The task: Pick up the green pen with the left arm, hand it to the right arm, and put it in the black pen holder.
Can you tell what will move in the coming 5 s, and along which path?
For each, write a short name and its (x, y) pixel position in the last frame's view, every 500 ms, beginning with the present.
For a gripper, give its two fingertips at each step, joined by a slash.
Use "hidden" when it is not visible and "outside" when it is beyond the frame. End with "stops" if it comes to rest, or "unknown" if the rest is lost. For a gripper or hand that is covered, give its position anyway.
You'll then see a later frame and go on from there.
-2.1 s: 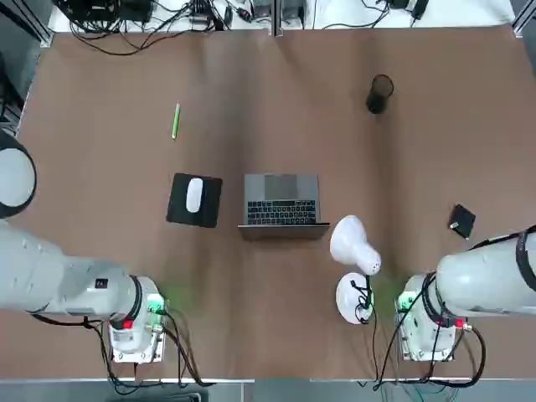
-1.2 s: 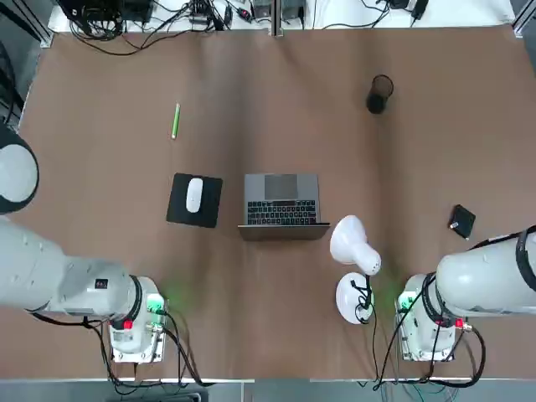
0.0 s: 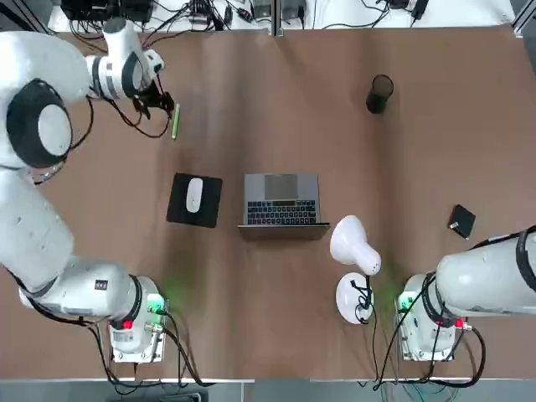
green pen: (176, 121) (176, 121) (176, 121) (176, 120) (176, 106) (180, 74) (189, 43) (207, 22) (238, 25) (266, 34) (283, 39)
left gripper: (148, 118)/(171, 117) (160, 128)/(181, 128) (166, 132)/(182, 132) (170, 133)/(180, 133) (172, 120)/(177, 120) (174, 89)/(179, 89) (181, 61)/(185, 60) (196, 42)/(200, 41) (225, 44)/(229, 43) (253, 51)/(257, 49) (269, 55)/(273, 53)

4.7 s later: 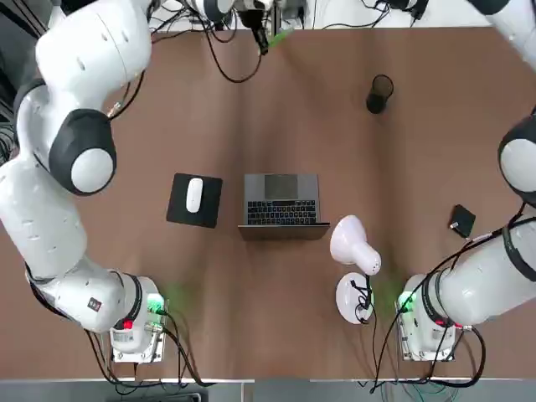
green pen: (277, 39) (287, 39) (296, 40) (296, 38) (297, 36) (299, 36) (300, 36) (302, 35) (310, 29) (340, 19) (371, 30)
left gripper: (263, 54)/(267, 52) (273, 56)/(277, 53) (281, 57)/(285, 54) (281, 55)/(286, 52) (282, 53)/(287, 51) (284, 53)/(289, 50) (286, 53)/(291, 50) (285, 54)/(291, 49) (284, 55)/(290, 49) (248, 40)/(254, 34) outside
right gripper: outside outside (325, 26)/(319, 6) (317, 37)/(309, 18) (315, 40)/(306, 20) (312, 41)/(303, 22) (309, 37)/(304, 26) (310, 32)/(307, 27) (319, 22)/(317, 18) (348, 7)/(345, 6) (376, 15)/(373, 13)

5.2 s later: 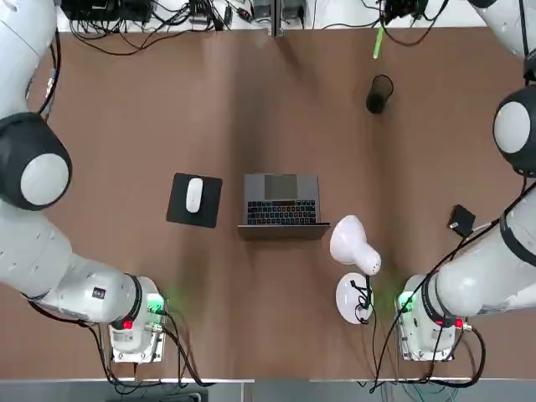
green pen: (379, 40) (386, 51) (386, 65) (383, 76) (381, 96) stops
right gripper: (384, 24)/(380, 22) (389, 37)/(386, 34) (387, 52)/(384, 48) (385, 57)/(382, 53) (382, 53)/(382, 43) (387, 26)/(385, 16) outside outside outside outside outside

